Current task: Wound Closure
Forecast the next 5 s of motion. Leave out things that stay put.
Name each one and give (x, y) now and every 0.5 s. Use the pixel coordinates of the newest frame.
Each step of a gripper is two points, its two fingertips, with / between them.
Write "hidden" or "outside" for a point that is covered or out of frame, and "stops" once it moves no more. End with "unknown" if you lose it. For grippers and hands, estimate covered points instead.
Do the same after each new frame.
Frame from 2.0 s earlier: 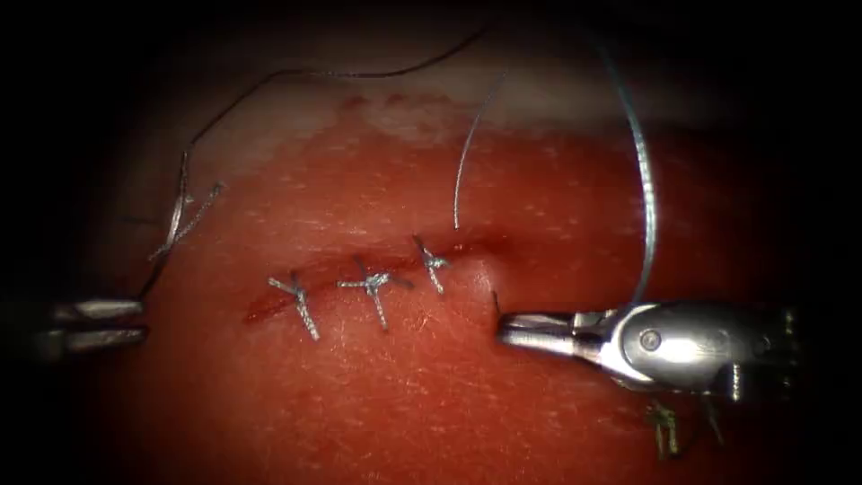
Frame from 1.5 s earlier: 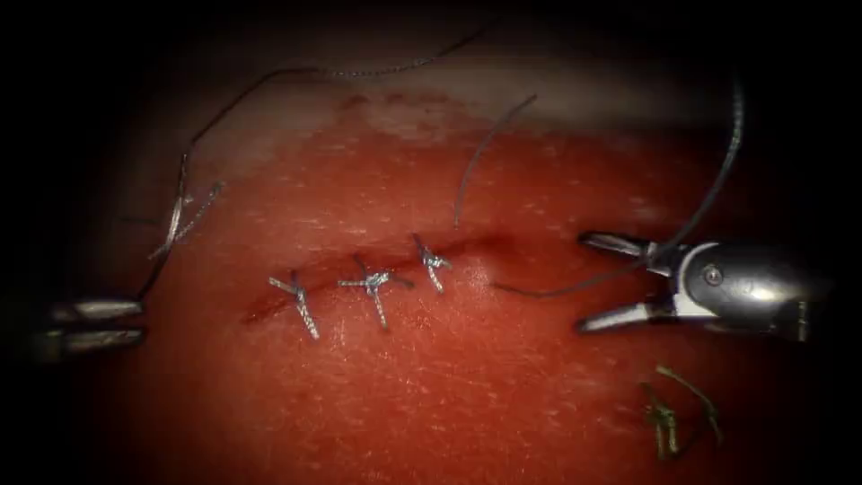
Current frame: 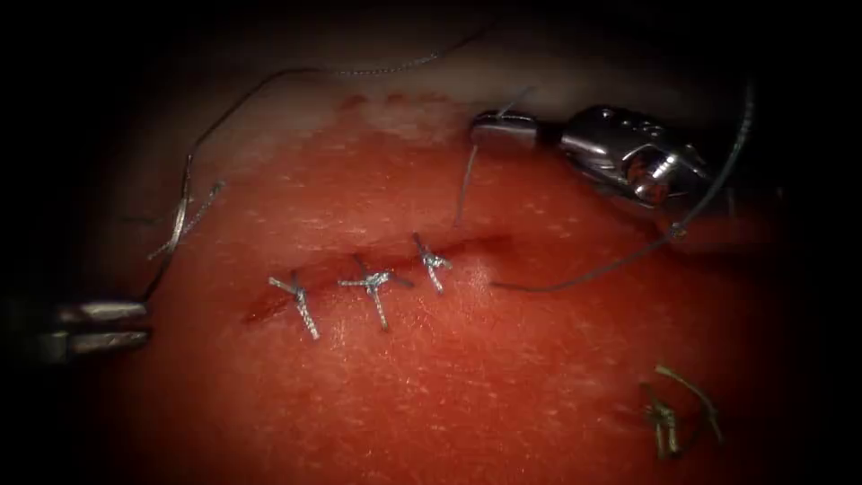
curved suture needle: (175, 234) (196, 231) (267, 198) (303, 184) (277, 278) (307, 398) (307, 400) (306, 402) (289, 407) (266, 404) (381, 411)
blue suture thread: (525, 159) (533, 159) (559, 165) (568, 170) (523, 155) (462, 141) (455, 141) (447, 141) (455, 147) (552, 179) (555, 226)
left gripper: (147, 310)/(151, 335) (168, 311)/(170, 338) (246, 283)/(247, 313) (284, 271)/(286, 302) (232, 330)/(237, 383) (215, 321)/(232, 406) (217, 222)/(254, 267) (250, 228)/(291, 256) (255, 238)/(288, 257) (301, 222)/(314, 226) (423, 253)/(430, 259)
right gripper: (473, 121)/(470, 132) (485, 113)/(477, 139) (532, 145)/(513, 203) (564, 189)/(545, 257) (561, 185)/(542, 259) (549, 185)/(532, 257) (532, 193)/(514, 267) (520, 199)/(502, 273) (523, 202)/(503, 277) (554, 188)/(540, 252) (509, 158)/(505, 171)

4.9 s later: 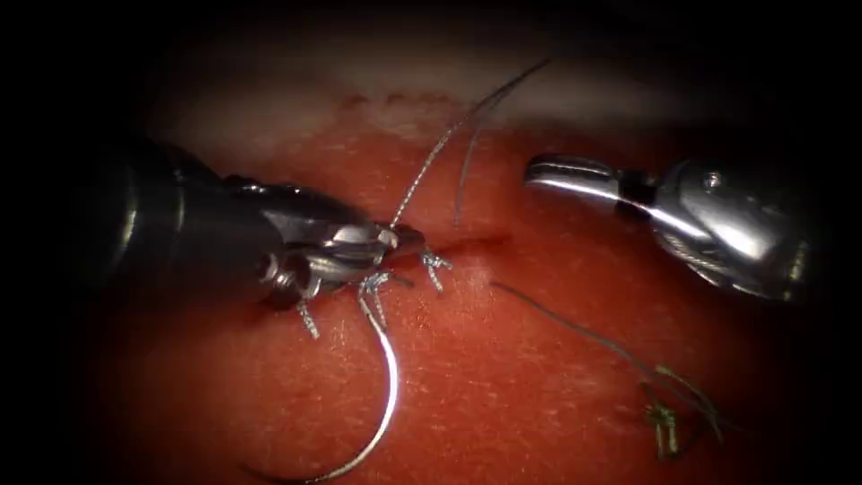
curved suture needle: (369, 415) (349, 452) hidden (256, 344) (300, 317) (321, 375) hidden hidden hidden hidden hidden
blue suture thread: (552, 222) (544, 253) (551, 259) (559, 202) (563, 185) (582, 220) (581, 256) (560, 273) (548, 276) (530, 271) (505, 263)
left gripper: (419, 237)/(426, 242) (405, 347)/(412, 352) (367, 400)/(374, 407) (398, 228)/(403, 237) (449, 127)/(454, 134) (463, 237)/(469, 243) (458, 384)/(463, 390) outside outside outside (342, 445)/(347, 454)
right gripper: (528, 163)/(524, 175) (501, 98)/(480, 162) (498, 104)/(470, 189) (482, 150)/(456, 237) (461, 189)/(441, 288) (488, 171)/(470, 277) (523, 135)/(500, 235) (532, 129)/(507, 222) (525, 127)/(498, 219) (514, 126)/(477, 202) (505, 129)/(453, 176)

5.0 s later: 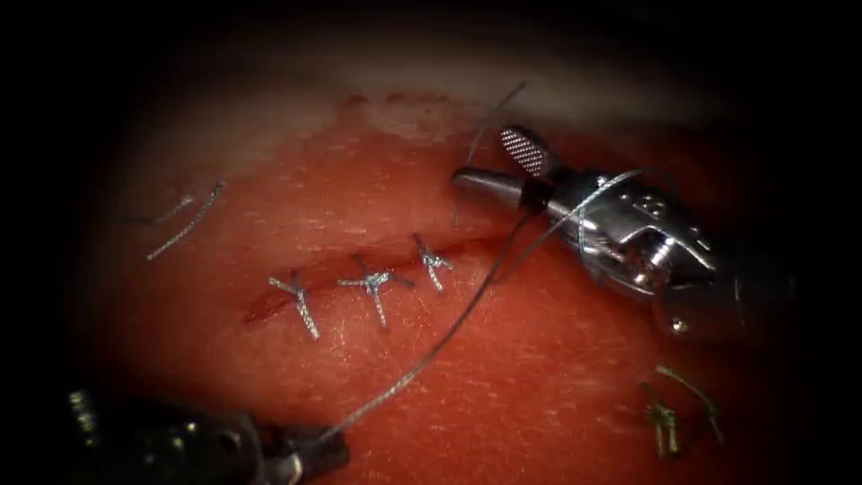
curved suture needle: hidden (215, 455) hidden (253, 291) (210, 119) hidden hidden hidden hidden hidden hidden
blue suture thread: (505, 263) (478, 222) (391, 216) (438, 155) (454, 207) (443, 210) (438, 204) (438, 209) (426, 197) (427, 202) (447, 230)
left gripper: (342, 445)/(347, 454) (311, 353)/(315, 364) (114, 268)/(120, 276) (354, 82)/(360, 89) outside outside outside outside outside outside outside
right gripper: (505, 129)/(453, 176) (455, 123)/(451, 129) (463, 197)/(459, 206) (454, 213)/(450, 222) (468, 278)/(464, 287) (508, 328)/(504, 338) (535, 345)/(530, 356) (551, 352)/(545, 362) (537, 345)/(532, 356) (535, 340)/(524, 361) (564, 332)/(531, 397)

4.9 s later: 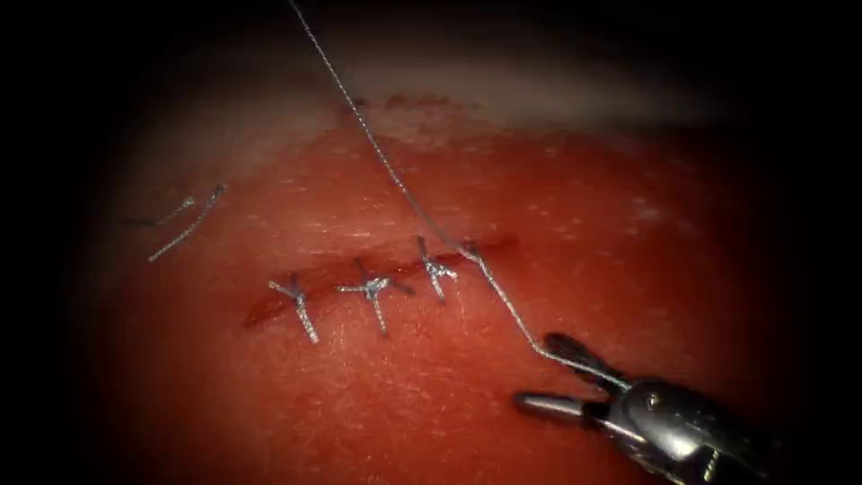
curved suture needle: hidden hidden hidden (222, 407) (256, 372) (312, 314) (295, 340) (299, 384) (296, 402) (285, 424) hidden
blue suture thread: (442, 226) (469, 242) (478, 223) (488, 203) (489, 190) (485, 182) (496, 194) (485, 223) (487, 257) (486, 281) (489, 307)
left gripper: outside outside outside (330, 238)/(334, 245) (367, 213)/(372, 220) (430, 171)/(435, 178) (420, 196)/(425, 202) (428, 238)/(432, 245) (424, 261)/(429, 268) (407, 325)/(412, 331) (380, 476)/(385, 482)
right gripper: (545, 338)/(513, 400) (637, 309)/(601, 384) (581, 211)/(558, 262) (525, 114)/(515, 140) (500, 106)/(501, 123) (497, 158)/(505, 176) (524, 262)/(556, 332) (530, 326)/(551, 394) (543, 335)/(556, 391) (523, 329)/(528, 342) (503, 227)/(508, 239)

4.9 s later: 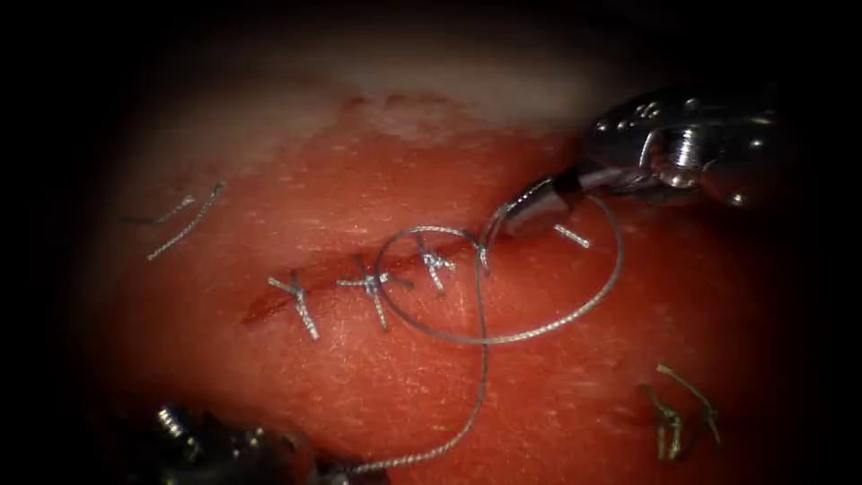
blue suture thread: (492, 310) (478, 296) (479, 291) (480, 285) (477, 268) (468, 269) (460, 268) (456, 264) (461, 283) (438, 357) (505, 242)
left gripper: (380, 476)/(385, 482) outside outside outside outside outside outside outside outside outside (338, 214)/(343, 226)
right gripper: (494, 222)/(500, 233) (537, 248)/(541, 261) (531, 219)/(535, 233) (524, 191)/(528, 204) (491, 150)/(494, 161) (467, 142)/(469, 152) (455, 129)/(458, 138) (466, 122)/(469, 130) (520, 136)/(502, 193) (667, 222)/(641, 292) (505, 159)/(475, 242)

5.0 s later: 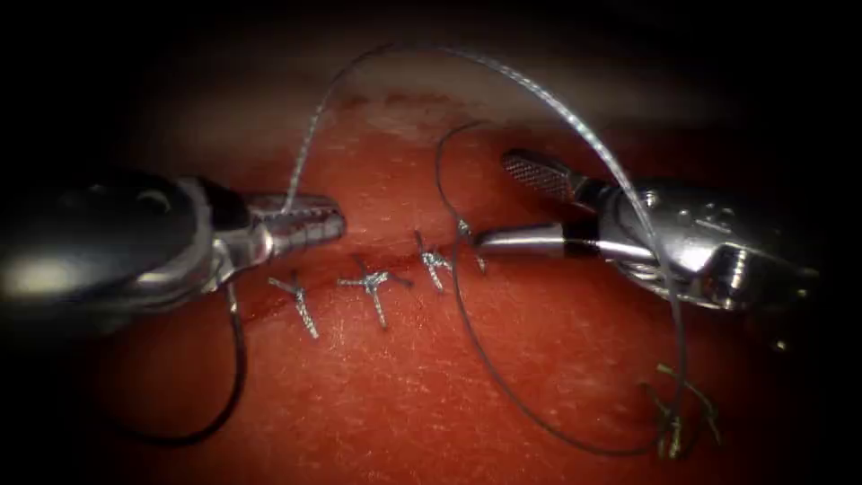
curved suture needle: (197, 401) (280, 368) (262, 401) (246, 456) (262, 460) (227, 454) (164, 395) (153, 308) (221, 279) stops
blue suture thread: (505, 242) (533, 282) (528, 275) (481, 241) (464, 235) (454, 226) (421, 204) (386, 184) (418, 194) (435, 217) (441, 226)
left gripper: (338, 214)/(343, 226) (427, 236)/(432, 243) (412, 280)/(417, 287) (382, 357)/(387, 366) (361, 375)/(365, 385) (326, 360)/(331, 369) (258, 274)/(263, 281) (238, 157)/(242, 164) (321, 136)/(327, 142) (269, 96)/(287, 141) (359, 131)/(349, 198)
right gripper: (505, 159)/(475, 242) (425, 185)/(416, 216) (449, 115)/(433, 140) (465, 114)/(440, 142) (418, 143)/(415, 152) (420, 131)/(419, 139) (445, 158)/(443, 166) (454, 235)/(452, 243) (467, 283)/(466, 291) (464, 292)/(462, 300) (454, 297)/(453, 305)

